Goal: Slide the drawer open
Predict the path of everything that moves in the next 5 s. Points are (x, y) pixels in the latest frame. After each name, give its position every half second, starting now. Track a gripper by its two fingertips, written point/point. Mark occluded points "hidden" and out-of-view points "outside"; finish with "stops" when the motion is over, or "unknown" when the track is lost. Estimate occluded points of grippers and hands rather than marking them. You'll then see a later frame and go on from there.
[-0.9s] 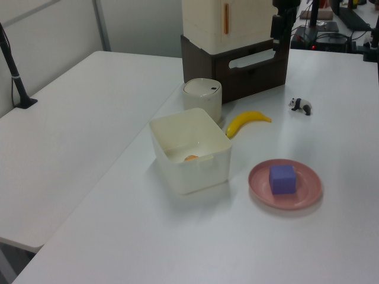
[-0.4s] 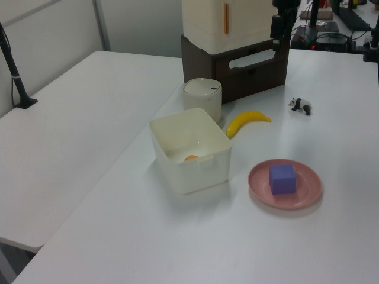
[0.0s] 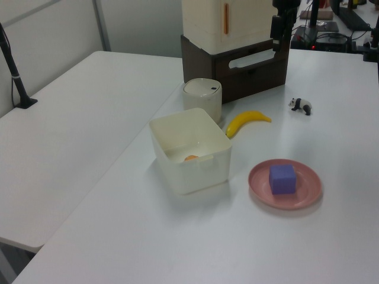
dark brown drawer with white handle: (252, 60) (252, 60) (252, 60) (252, 60) (252, 60) (252, 60) (252, 60) (252, 60) (253, 61) (254, 63) (258, 66)
gripper: (287, 40)/(277, 50) (287, 40)/(277, 50) (289, 38)/(281, 48) (294, 33)/(294, 44) (280, 38)/(280, 53) (271, 48)/(271, 64) (264, 56)/(263, 73) (260, 60)/(259, 76) (255, 65)/(251, 81) (255, 69)/(249, 85) (262, 74)/(257, 90)

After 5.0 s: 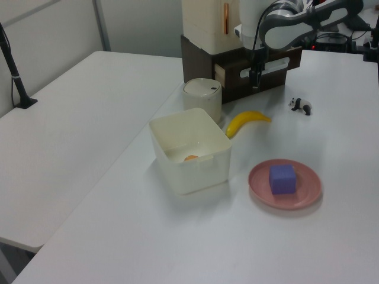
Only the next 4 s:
gripper: (262, 74)/(257, 90) (264, 75)/(259, 91) (273, 50)/(264, 62) (294, 38)/(283, 50) (294, 39)/(285, 52) (297, 48)/(288, 61) (299, 55)/(294, 69) (300, 56)/(296, 70) (295, 45)/(286, 58)

